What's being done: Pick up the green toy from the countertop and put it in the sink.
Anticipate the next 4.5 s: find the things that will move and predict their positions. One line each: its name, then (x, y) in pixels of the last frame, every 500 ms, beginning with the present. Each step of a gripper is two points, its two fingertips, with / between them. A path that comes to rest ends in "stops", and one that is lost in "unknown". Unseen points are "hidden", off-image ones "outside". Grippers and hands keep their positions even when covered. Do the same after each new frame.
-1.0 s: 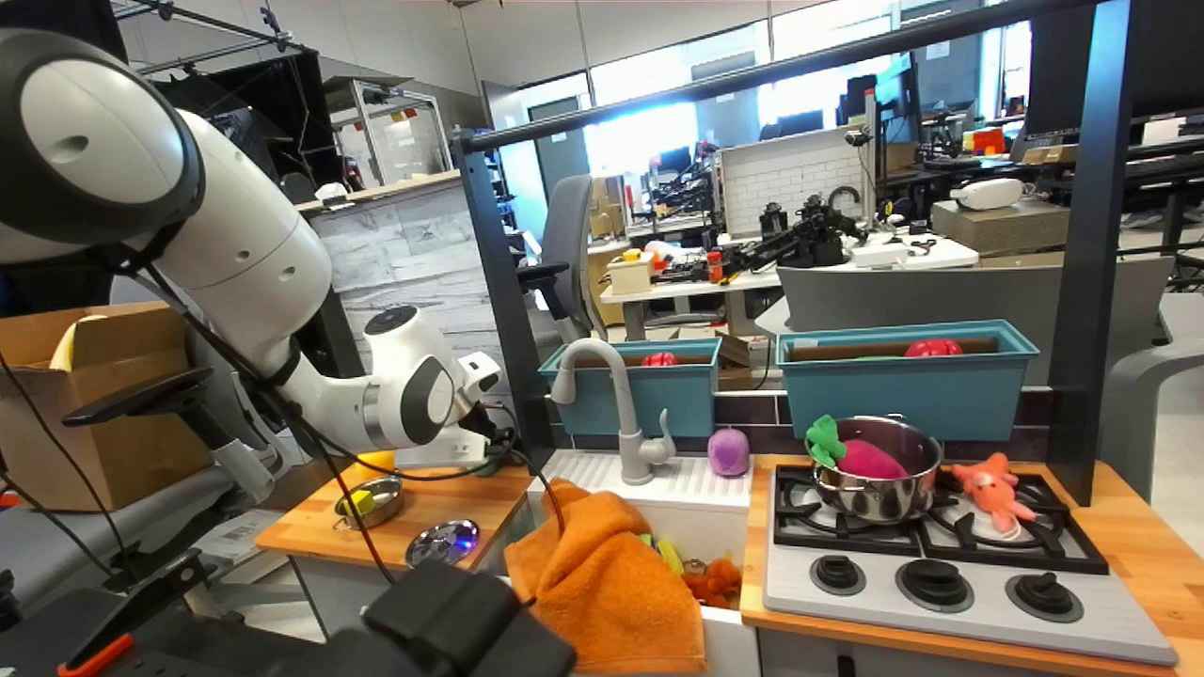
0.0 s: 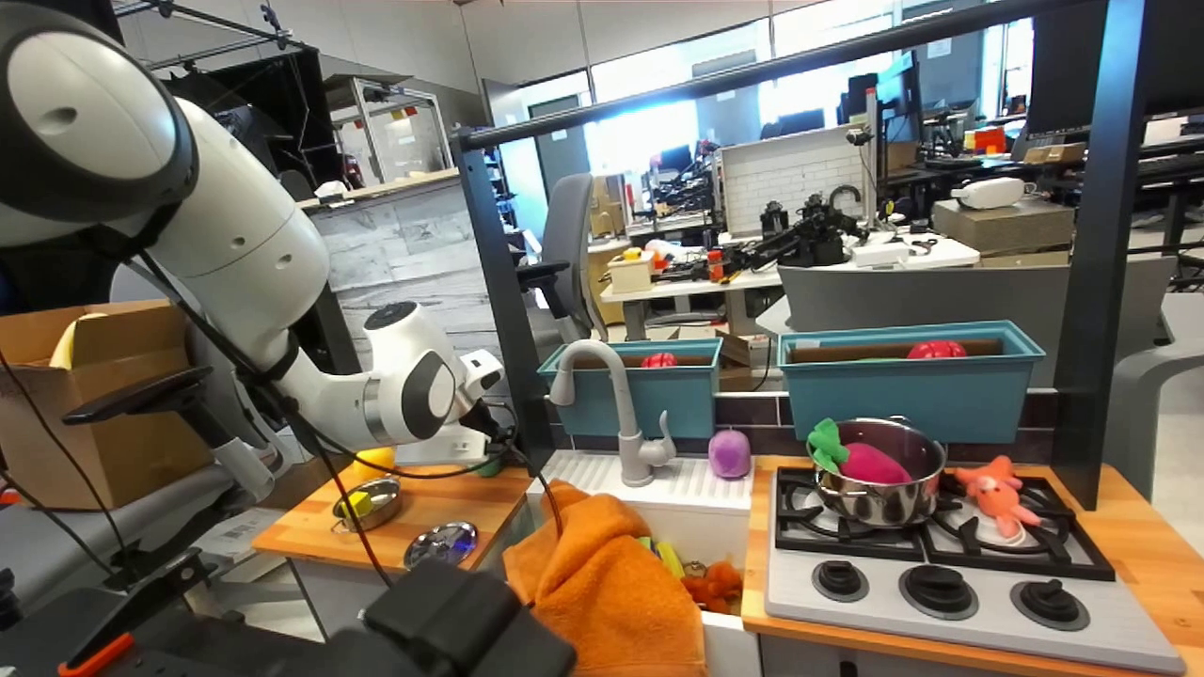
green toy ball: (484, 461) (495, 447) (599, 461) (703, 455) (712, 426) (721, 397) (741, 387) (764, 382) (766, 429) (766, 480)
gripper: (502, 467)/(499, 467) (494, 456)/(494, 456) (645, 482)/(645, 482) (739, 499)/(739, 499) (705, 475)/(705, 475) (746, 433)/(746, 433) (754, 434)/(754, 434) (795, 412)/(795, 412) (803, 416)/(799, 411) (807, 417)/(797, 403)

